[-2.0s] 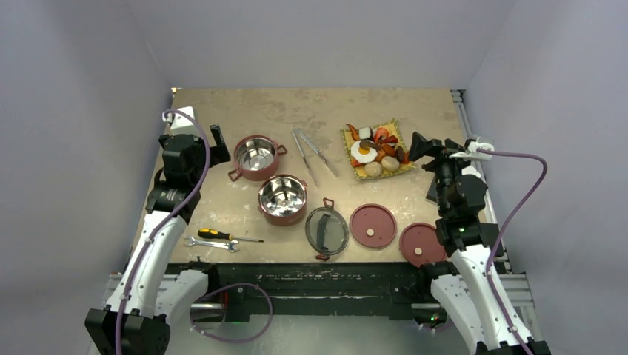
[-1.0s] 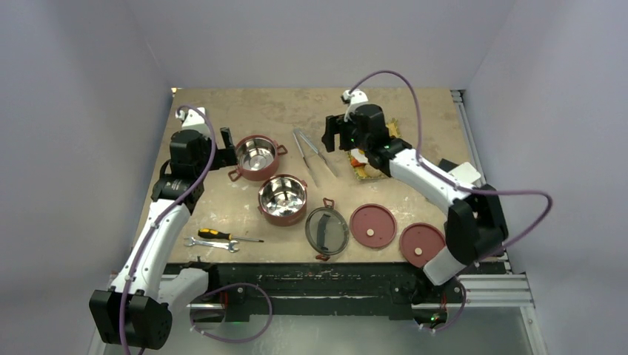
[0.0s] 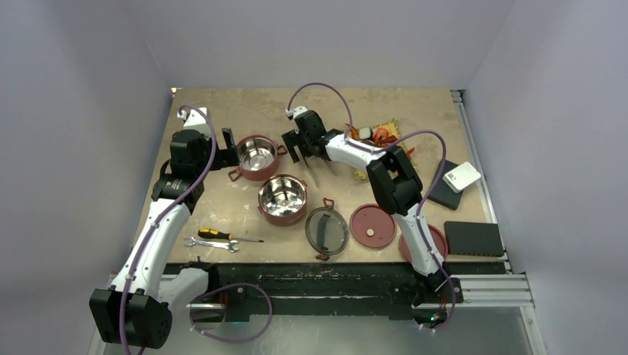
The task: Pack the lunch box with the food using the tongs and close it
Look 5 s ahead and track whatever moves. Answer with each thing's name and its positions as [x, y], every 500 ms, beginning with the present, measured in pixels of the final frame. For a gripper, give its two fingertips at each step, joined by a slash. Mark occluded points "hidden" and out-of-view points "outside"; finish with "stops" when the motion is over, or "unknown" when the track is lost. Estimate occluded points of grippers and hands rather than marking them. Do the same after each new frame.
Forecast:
metal tongs: [313, 155] [313, 155] [313, 157] [316, 138] [336, 129] [357, 121] [351, 126] [341, 137] [341, 151] [342, 152] [347, 140]
robot's left gripper: [206, 151]/[237, 148] [206, 151]/[237, 148] [207, 152]/[238, 149] [206, 152]/[237, 148] [206, 152]/[237, 149] [237, 147]/[262, 152] [309, 150]/[326, 170] [337, 142]/[353, 162] [339, 163]/[343, 169] [334, 165]/[338, 170] [330, 165]/[335, 172]
robot's right gripper: [295, 154]/[315, 144] [298, 151]/[310, 144] [301, 151]/[310, 146] [309, 129]/[319, 125] [344, 125]/[355, 124] [362, 110]/[373, 110] [346, 116]/[354, 113] [335, 131]/[343, 128] [329, 144]/[344, 140] [328, 139]/[344, 138] [330, 139]/[338, 138]

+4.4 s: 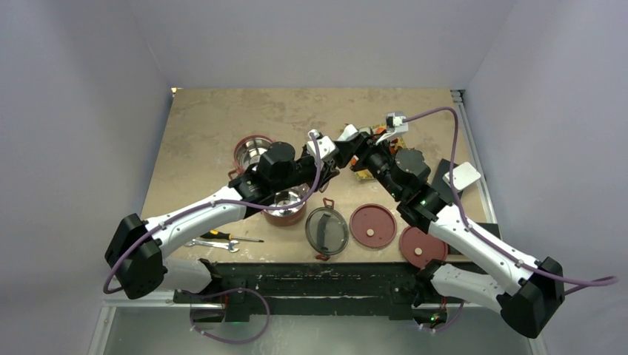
metal tongs: [341, 154] [346, 143] [351, 131] [356, 120] [371, 115] [373, 113] [371, 114] [367, 116] stops
robot's left gripper: [336, 165]/[339, 171] [330, 166]/[334, 171] [328, 159]/[344, 185] [281, 130]/[308, 147] [278, 139]/[306, 152] [268, 136]/[296, 145] [260, 134]/[289, 140] stops
robot's right gripper: [329, 141]/[345, 139] [329, 140]/[337, 139] [345, 129]/[354, 130] [356, 103]/[365, 106] [379, 90]/[389, 91] [372, 88]/[383, 88] [368, 88]/[380, 87] [362, 95]/[374, 93] [361, 94]/[372, 92] [368, 85]/[379, 84] [363, 95]/[373, 93]

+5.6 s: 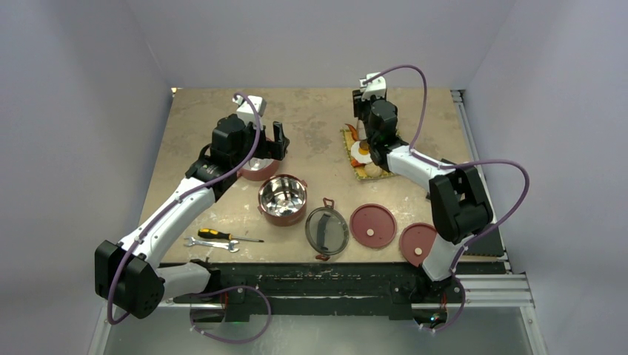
metal tongs: [363, 119] [362, 119] [361, 120] [363, 119] [364, 119] [361, 120] [359, 120] [357, 120] [354, 120] [337, 114] [331, 112]
robot's right gripper: [359, 95]/[372, 92] [358, 95]/[371, 92] [357, 98]/[369, 96] [365, 93]/[368, 92] [363, 93]/[369, 92] [358, 95]/[367, 94] [355, 96]/[365, 95] [353, 99]/[365, 97] [350, 96]/[363, 95] [348, 99]/[360, 97] [336, 98]/[349, 94]

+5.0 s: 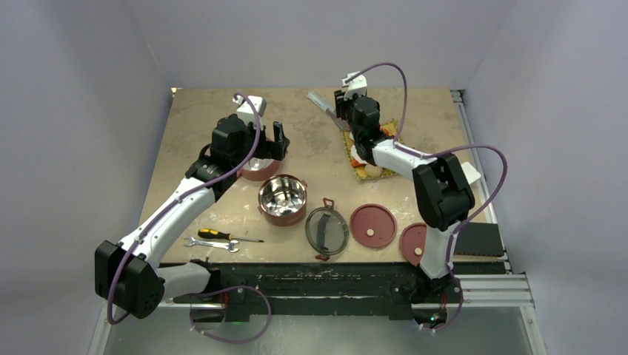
metal tongs: [331, 112] [331, 112] [331, 112] [331, 112] [329, 113] [328, 114] [328, 115] [328, 116] [326, 100] [316, 79] [309, 94]
robot's left gripper: [260, 134]/[289, 140] [262, 134]/[290, 141] [262, 135]/[290, 142] [262, 136]/[290, 142] [262, 136]/[290, 143] [262, 136]/[290, 143] [263, 137]/[291, 143] [263, 137]/[291, 143] [262, 137]/[290, 143] [265, 127]/[292, 130] [288, 115]/[308, 119]
robot's right gripper: [338, 97]/[351, 94] [323, 108]/[339, 102] [324, 113]/[343, 106] [329, 121]/[341, 117] [331, 119]/[331, 119] [327, 121]/[338, 117] [326, 126]/[337, 121] [328, 129]/[334, 126] [330, 127]/[330, 127] [323, 98]/[323, 98] [313, 134]/[313, 134]

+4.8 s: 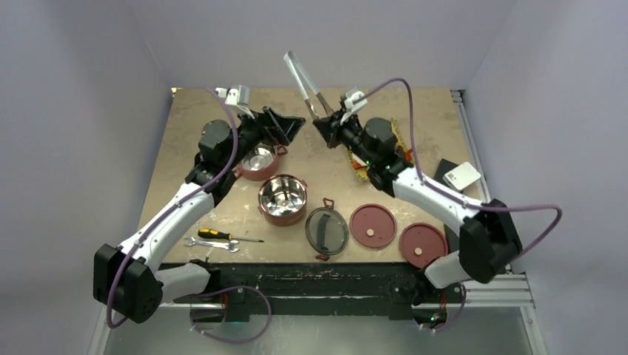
metal tongs: [307, 89] [312, 102] [319, 111] [318, 132] [337, 178] [357, 243] [351, 247] [350, 247] [352, 249] [355, 218] [341, 174]
robot's left gripper: [282, 115]/[304, 118] [307, 121]/[321, 127] [322, 131]/[325, 131] [320, 142]/[323, 143] [320, 163]/[320, 163] [318, 175]/[326, 181] [345, 215]/[358, 229] [355, 225]/[366, 236] [360, 234]/[361, 235] [363, 212]/[363, 213] [341, 157]/[342, 157]
robot's right gripper: [315, 120]/[315, 120] [319, 139]/[319, 139] [321, 145]/[321, 145] [318, 163]/[332, 153] [327, 151]/[342, 141] [332, 155]/[349, 149] [383, 136]/[405, 142] [385, 141]/[407, 147] [385, 142]/[407, 148] [379, 143]/[401, 143] [369, 152]/[383, 135]

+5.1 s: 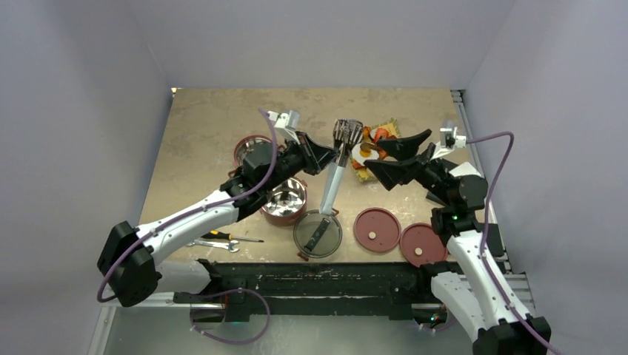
metal tongs: [338, 165] [336, 160] [335, 160] [335, 158] [336, 157] [336, 158] [343, 154] [373, 148] [385, 176] [386, 190] [381, 192]
robot's left gripper: [338, 150]/[339, 150] [338, 142]/[339, 143] [338, 142]/[339, 143] [339, 142]/[339, 142] [337, 141]/[337, 141] [332, 141]/[337, 144] [300, 141]/[318, 147] [262, 122]/[291, 127] [254, 140]/[282, 147] [258, 141]/[285, 149] [259, 141]/[286, 150]
robot's right gripper: [366, 159]/[376, 141] [349, 187]/[348, 165] [336, 185]/[331, 164] [329, 172]/[327, 163] [328, 169]/[326, 157] [326, 162]/[327, 158] [333, 157]/[335, 154] [370, 144]/[375, 145] [381, 178]/[387, 180] [381, 192]/[390, 195] [369, 194]/[380, 196]

